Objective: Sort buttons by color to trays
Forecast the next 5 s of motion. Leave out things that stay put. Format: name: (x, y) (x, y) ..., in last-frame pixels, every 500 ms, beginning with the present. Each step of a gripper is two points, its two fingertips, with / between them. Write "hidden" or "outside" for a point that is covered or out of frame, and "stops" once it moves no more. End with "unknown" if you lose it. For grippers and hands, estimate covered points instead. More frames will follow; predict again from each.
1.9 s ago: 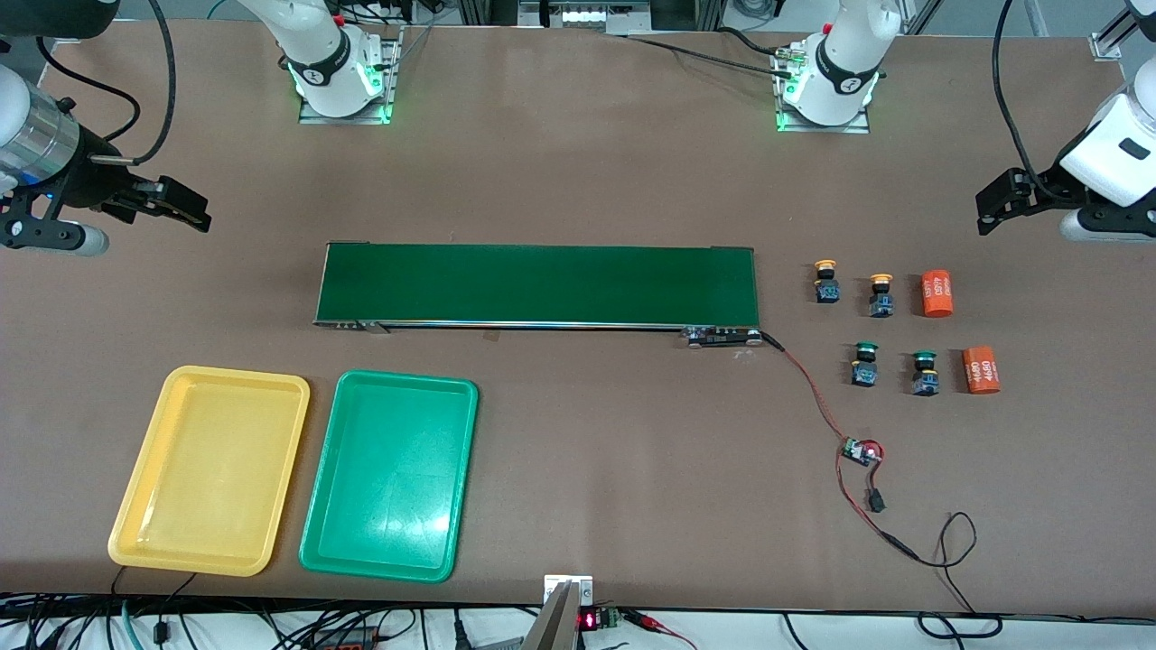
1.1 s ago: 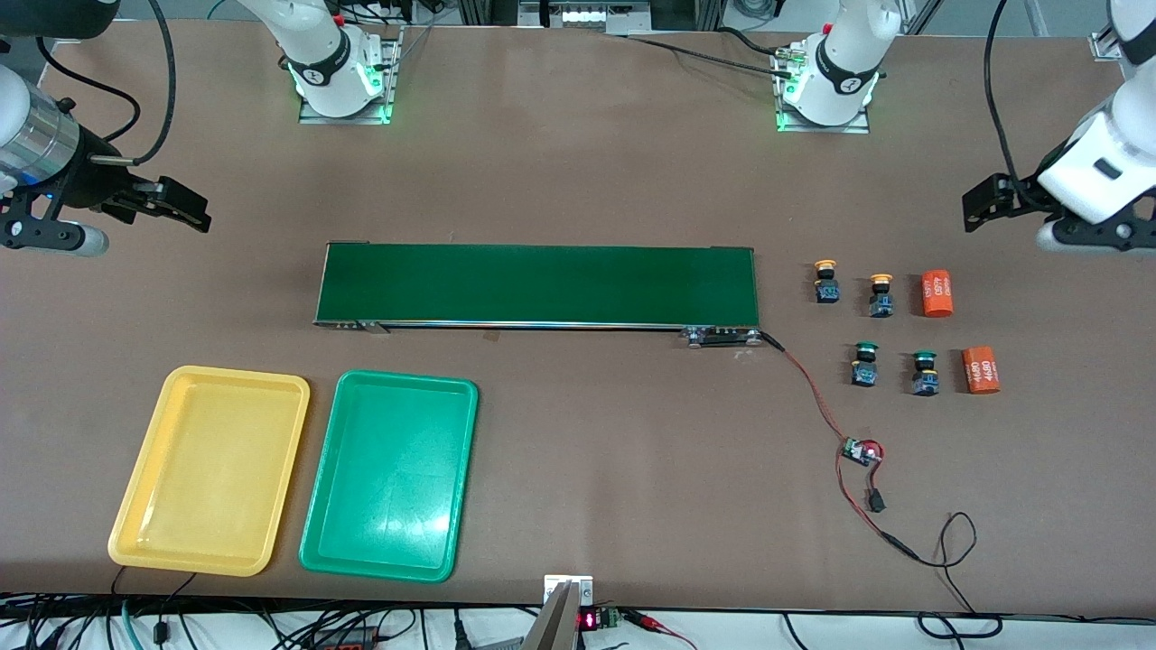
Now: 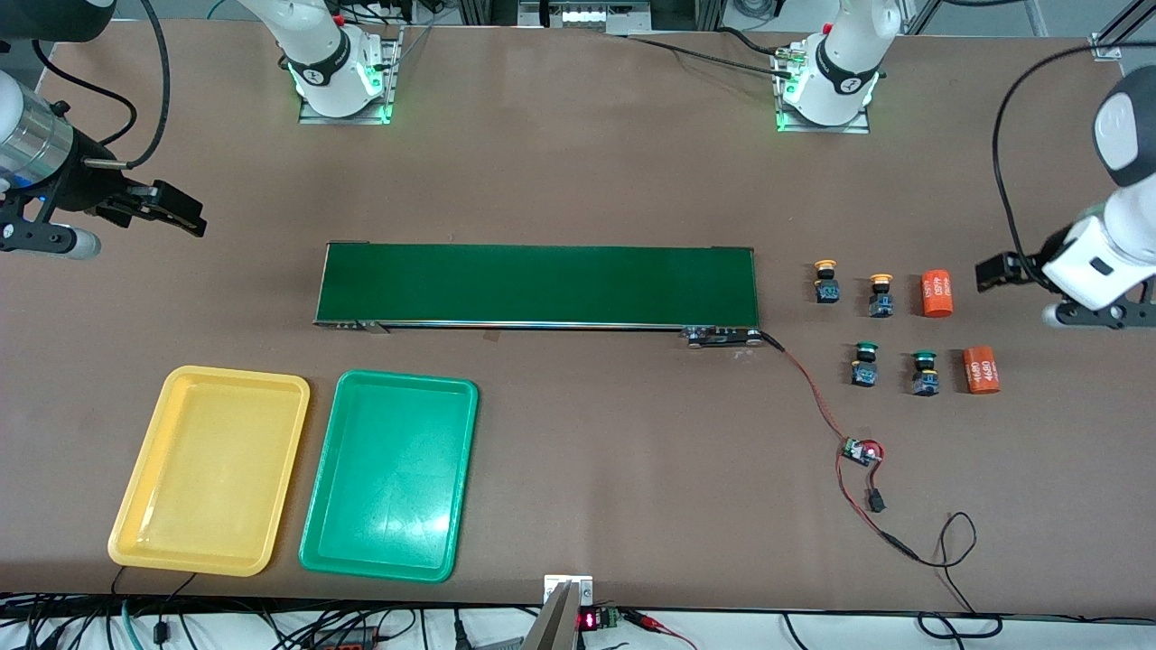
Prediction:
orange cylinder: (981, 370) (981, 370) (981, 370) (981, 370) (981, 370) (983, 375) (884, 338) (786, 314) (748, 300) (710, 285) (693, 279)
robot's left gripper: (982, 288)/(1048, 289) (996, 349)/(1056, 351) (987, 367)/(1041, 371) (965, 370)/(1008, 373) (969, 371)/(995, 373) (971, 367)/(998, 377) (881, 320)/(901, 343) (767, 287)/(772, 316) (712, 271)/(712, 297) (704, 266)/(703, 292) (716, 253)/(716, 303)

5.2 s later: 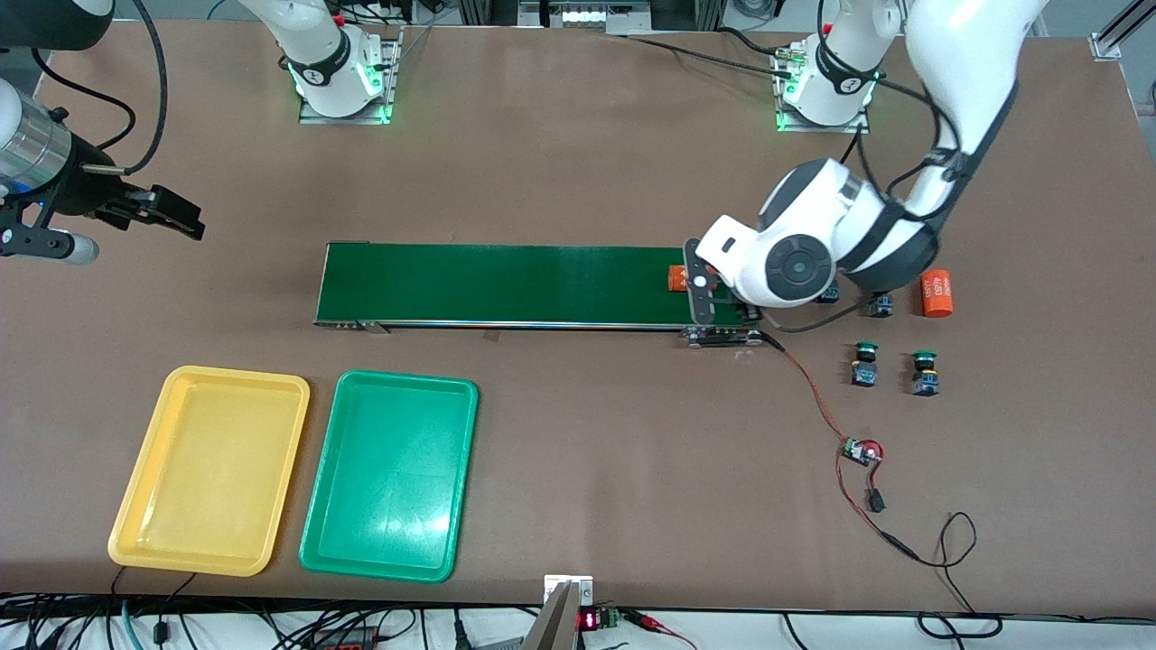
orange cylinder: (692, 278) (682, 278) (671, 278) (661, 278) (652, 278) (641, 278) (629, 278) (619, 278) (606, 278) (594, 278) (581, 278)
green push button: (865, 363) (865, 363) (865, 363) (865, 363) (865, 363) (864, 362) (862, 361) hidden hidden hidden (693, 282)
robot's left gripper: (731, 250)/(740, 301) (770, 277)/(812, 312) (821, 319)/(879, 336) (867, 357)/(923, 366) (846, 369)/(895, 379) (839, 362)/(883, 371) (849, 361)/(870, 365) (802, 316)/(826, 324) (708, 285)/(730, 289) (696, 290)/(737, 295) (805, 319)/(866, 320)

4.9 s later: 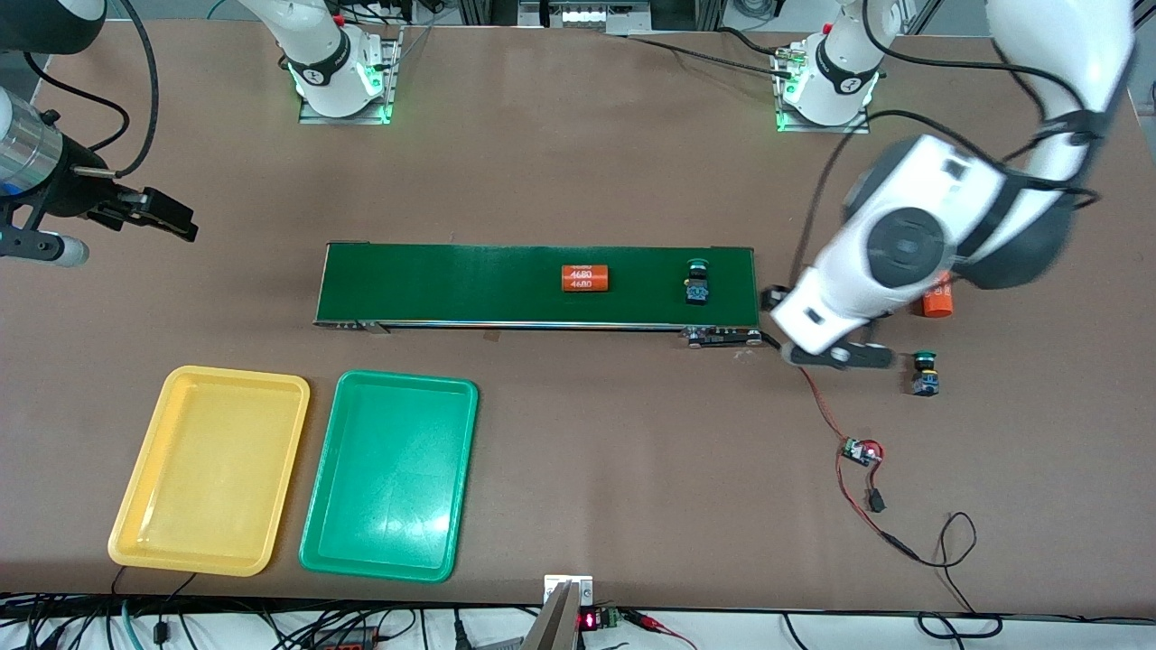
orange cylinder: (583, 278) (571, 278) (560, 278) (549, 278) (538, 277) (526, 276) (515, 276) (503, 276) (492, 276) (481, 276) (471, 276)
green push button: (695, 282) (685, 282) (674, 282) (661, 282) (650, 282) (638, 282) (627, 282) (615, 282) (606, 282) (594, 282) (583, 282)
green push button: (925, 372) hidden (925, 372) (925, 372) (911, 362) (891, 347) hidden hidden (695, 283) (689, 285) (678, 285)
robot's left gripper: (776, 307)/(836, 309) (894, 359)/(952, 353) (915, 388)/(967, 388) (909, 385)/(958, 386) (901, 374)/(926, 376) (879, 354)/(896, 358) (774, 310)/(792, 313) (695, 290)/(712, 291) (693, 289)/(727, 292) (744, 301)/(799, 307) (834, 325)/(894, 334)
robot's right gripper: (124, 225)/(191, 235) (130, 229)/(197, 239) (135, 228)/(202, 238) (154, 221)/(219, 232) (172, 205)/(236, 214) (187, 204)/(249, 213) (240, 178)/(300, 184) (335, 182)/(391, 190) (362, 197)/(415, 204) (386, 206)/(437, 210) (387, 214)/(439, 215)

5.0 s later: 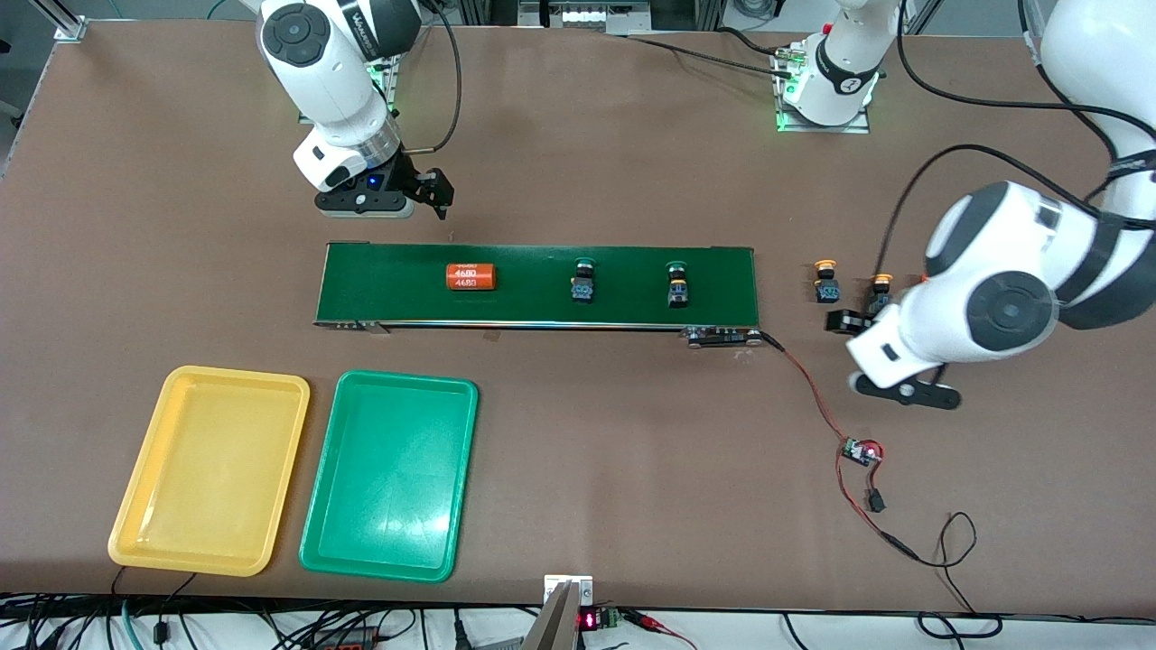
orange cylinder: (470, 276) (459, 276) (450, 276) (441, 276) (430, 276) (420, 276) (409, 275) (397, 274) (386, 274) (376, 274) (366, 275)
green push button: (582, 282) (571, 282) (562, 282) (553, 281) (542, 280) (532, 280) (521, 280) (509, 280) (498, 280) (488, 280) (479, 280)
green push button: (677, 285) (667, 285) (657, 284) (646, 283) (636, 283) (627, 283) (617, 283) (605, 283) (594, 283) (583, 283) (573, 283)
orange cylinder: hidden (936, 292) (936, 292) (936, 292) (936, 292) (936, 292) (941, 303) (855, 297) (764, 291) (694, 283) (677, 280)
robot's left gripper: (844, 327)/(904, 337) (924, 328)/(985, 336) (966, 320)/(1023, 327) (930, 302)/(979, 312) (915, 292)/(960, 302) (921, 289)/(951, 294) (927, 297)/(952, 304) (850, 287)/(870, 305) (752, 271)/(766, 294) (691, 271)/(702, 298) (736, 278)/(763, 323)
robot's right gripper: (388, 215)/(440, 216) (401, 230)/(451, 230) (415, 239)/(465, 237) (426, 246)/(476, 245) (440, 258)/(489, 258) (447, 267)/(496, 267) (449, 270)/(498, 270) (452, 276)/(501, 275) (451, 280)/(501, 278) (453, 281)/(501, 279) (460, 296)/(486, 294)

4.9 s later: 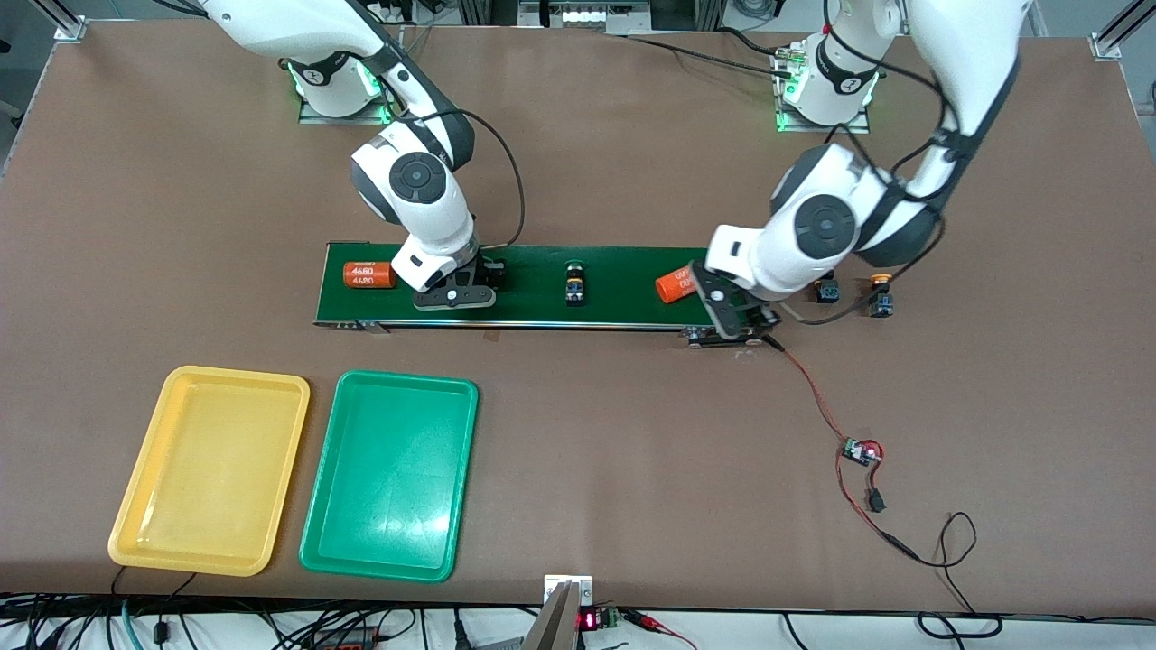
orange cylinder: (368, 274) (361, 276) hidden (345, 276) hidden (311, 276) hidden (282, 321) stops
green push button: (480, 280) (457, 296) (414, 335) (391, 403) (405, 440) (412, 455) stops
green push button: (574, 283) (564, 283) (553, 283) (542, 283) (530, 283) (520, 283) (508, 282) (496, 282) (485, 282) (473, 282) (462, 282)
orange cylinder: (679, 283) (668, 276) (658, 280) (648, 282) (636, 281) (624, 279) (614, 278) (603, 278) (592, 278) (579, 278) (567, 278)
yellow push button: (825, 280) hidden (825, 280) (825, 280) (825, 280) (828, 283) (821, 282) (800, 273) hidden (681, 280) (674, 280)
robot's left gripper: (718, 277)/(742, 322) (841, 294)/(882, 331) (851, 284)/(903, 291) (826, 280)/(874, 284) (803, 284)/(848, 287) (807, 286)/(838, 289) (821, 294)/(842, 297) (747, 277)/(768, 280) (684, 284)/(707, 288) (711, 281)/(761, 287) (847, 312)/(899, 315)
robot's right gripper: (456, 295)/(491, 293) (451, 306)/(475, 306) (394, 354)/(421, 355) (368, 436)/(394, 433) (384, 457)/(409, 452) (371, 459)/(421, 450) (363, 389)/(419, 386) (411, 304)/(465, 303) (432, 278)/(484, 276) stops

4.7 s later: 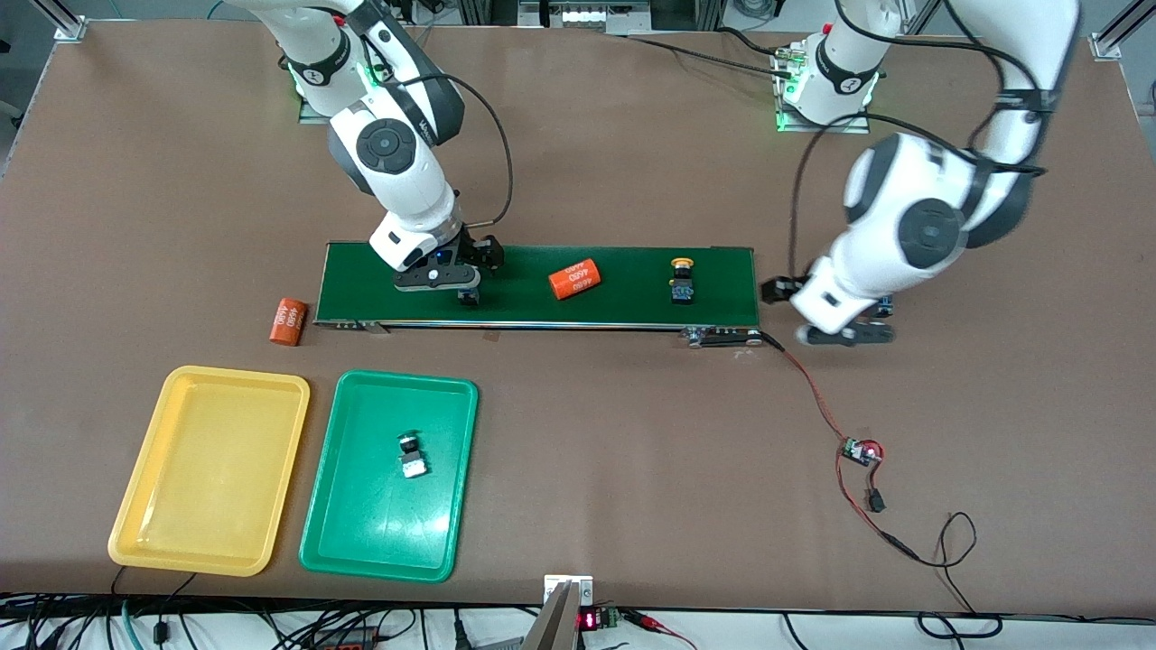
green push button: (468, 282) (458, 282) (448, 282) (425, 292) (378, 335) (355, 395) (366, 418) (370, 427) stops
orange cylinder: (574, 278) (563, 278) (552, 278) (541, 278) (530, 278) (519, 278) (509, 278) (499, 278) (488, 278) (478, 278) (468, 278)
yellow push button: (681, 280) (670, 280) (659, 280) (648, 280) (637, 280) (627, 280) (616, 279) (606, 278) (596, 278) (586, 278) (576, 278)
yellow push button: (881, 294) (881, 294) (881, 294) (881, 294) (882, 294) (870, 293) (797, 280) (720, 276) (696, 277) (686, 279) (675, 280)
robot's left gripper: (766, 298)/(817, 297) (882, 307)/(934, 312) (884, 308)/(932, 314) (873, 305)/(920, 311) (864, 303)/(903, 308) (855, 308)/(871, 311) (796, 294)/(813, 296) (697, 291)/(714, 293) (688, 293)/(727, 299) (768, 278)/(824, 284) (865, 239)/(930, 250)
robot's right gripper: (440, 276)/(489, 274) (430, 282)/(478, 281) (432, 290)/(470, 289) (424, 304)/(441, 304) (366, 351)/(385, 351) (347, 414)/(365, 412) (355, 437)/(373, 435) (339, 442)/(382, 437) (297, 399)/(352, 395) (326, 319)/(382, 319) (350, 267)/(406, 272)

